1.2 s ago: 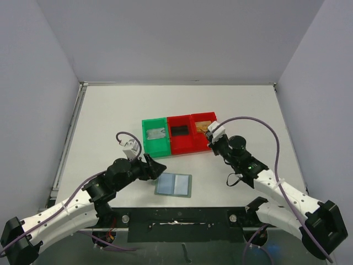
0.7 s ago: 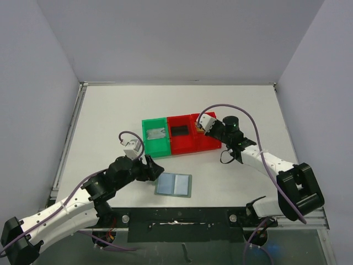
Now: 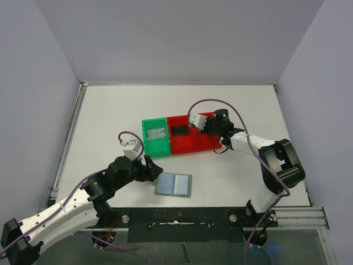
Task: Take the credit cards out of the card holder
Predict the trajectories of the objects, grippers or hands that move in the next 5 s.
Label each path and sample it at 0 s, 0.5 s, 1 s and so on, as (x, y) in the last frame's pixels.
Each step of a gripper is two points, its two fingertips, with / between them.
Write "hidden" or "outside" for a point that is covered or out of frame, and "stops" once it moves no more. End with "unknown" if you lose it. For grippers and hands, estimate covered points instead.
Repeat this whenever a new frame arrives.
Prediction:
robot's left gripper: (151, 168)/(162, 169) (150, 167)/(161, 168) (152, 171)/(164, 172) (155, 174)/(166, 175) (156, 177)/(168, 178) (159, 180)/(170, 180) (167, 183)/(178, 183) (163, 184)/(175, 184) (158, 183)/(171, 184) (162, 184)/(170, 185) (166, 186)/(173, 188)
robot's right gripper: (205, 123)/(205, 123) (204, 123)/(204, 121) (203, 127)/(203, 124) (204, 127)/(205, 122) (203, 113)/(212, 110) (184, 163)/(189, 164) (178, 168)/(181, 168) (177, 178)/(180, 178) stops

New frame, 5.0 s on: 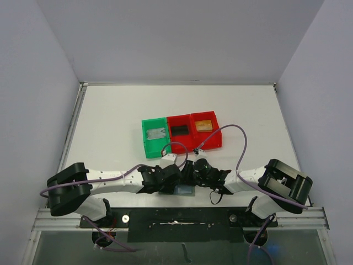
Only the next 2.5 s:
robot's left gripper: (166, 186)/(173, 188) (171, 188)/(173, 188) (174, 184)/(176, 184) stops
robot's right gripper: (176, 179)/(178, 179) (176, 178)/(178, 178) (176, 178)/(178, 178) (180, 172)/(185, 173) (191, 180)/(198, 181) (188, 177)/(190, 178)

